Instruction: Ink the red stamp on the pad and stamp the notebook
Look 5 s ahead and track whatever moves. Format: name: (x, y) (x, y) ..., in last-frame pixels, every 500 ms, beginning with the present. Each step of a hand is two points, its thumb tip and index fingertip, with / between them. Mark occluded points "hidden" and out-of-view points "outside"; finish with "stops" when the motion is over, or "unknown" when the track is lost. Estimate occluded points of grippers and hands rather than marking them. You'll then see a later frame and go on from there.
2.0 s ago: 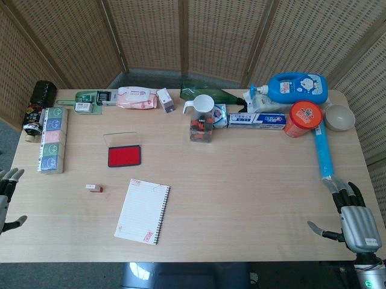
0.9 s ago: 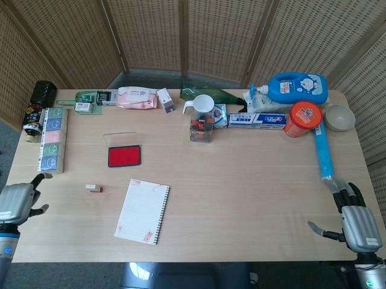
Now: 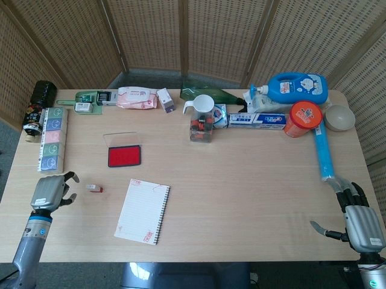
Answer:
red and white stamp: (94, 188) (94, 188) (94, 188) (94, 188) (94, 188) (96, 188) (97, 186) (97, 180) (98, 172) (102, 161) (112, 158)
left robot hand: (76, 194)/(78, 182) (86, 194)/(89, 182) (88, 193)/(92, 181) (91, 191)/(95, 181) (92, 190)/(95, 183) (90, 190)/(92, 185) (89, 188)/(92, 185) (89, 183)/(92, 181) (92, 174)/(96, 172) (97, 161)/(101, 159) (107, 158)/(113, 155)
right robot hand: (311, 222)/(327, 179) (314, 221)/(332, 178) (315, 222)/(334, 179) (317, 222)/(335, 179) (317, 222)/(335, 179) (317, 222)/(335, 179) (317, 222)/(335, 180) (316, 223)/(334, 180) (316, 222)/(333, 180) (317, 220)/(335, 179) (318, 219)/(336, 178)

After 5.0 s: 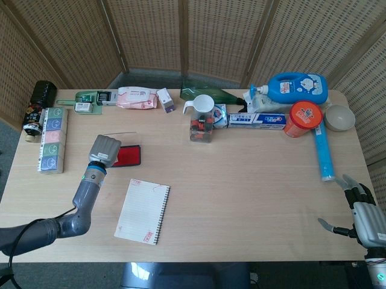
red and white stamp: (112, 158) (116, 158) (116, 158) (116, 159) (118, 175) (122, 209) (128, 224) (128, 229) stops
left robot hand: (107, 158)/(113, 155) (111, 158)/(116, 155) (112, 158)/(117, 156) (112, 159)/(117, 157) (112, 175)/(118, 172) (116, 208)/(122, 206) (122, 224)/(128, 221) (123, 230)/(129, 226) stops
right robot hand: (318, 219)/(336, 178) (318, 219)/(335, 178) (318, 219)/(335, 178) (315, 220)/(331, 179) (312, 222)/(326, 180) stops

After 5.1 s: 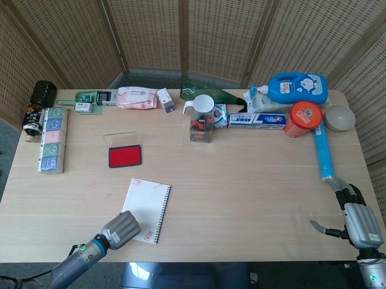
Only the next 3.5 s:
red and white stamp: (125, 229) (124, 227) (115, 216) (85, 200) (68, 198) (70, 204) (75, 207) (75, 207)
left robot hand: (121, 230)/(127, 226) (119, 228)/(125, 224) (110, 216)/(115, 213) (80, 201)/(85, 197) (63, 199)/(68, 195) (63, 202)/(68, 197) (63, 200)/(70, 194) (54, 195)/(65, 182)

